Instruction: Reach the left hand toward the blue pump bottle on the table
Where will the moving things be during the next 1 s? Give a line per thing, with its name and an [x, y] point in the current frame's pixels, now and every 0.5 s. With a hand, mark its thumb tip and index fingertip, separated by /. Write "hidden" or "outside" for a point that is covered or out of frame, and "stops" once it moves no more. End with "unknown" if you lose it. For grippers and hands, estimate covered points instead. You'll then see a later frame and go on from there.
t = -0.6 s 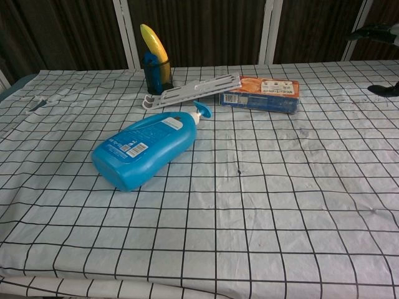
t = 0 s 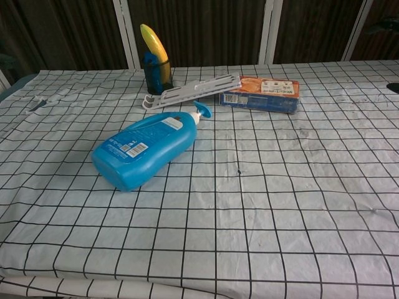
left robot hand: outside [94, 120]/[64, 155] [116, 129]/[88, 166]

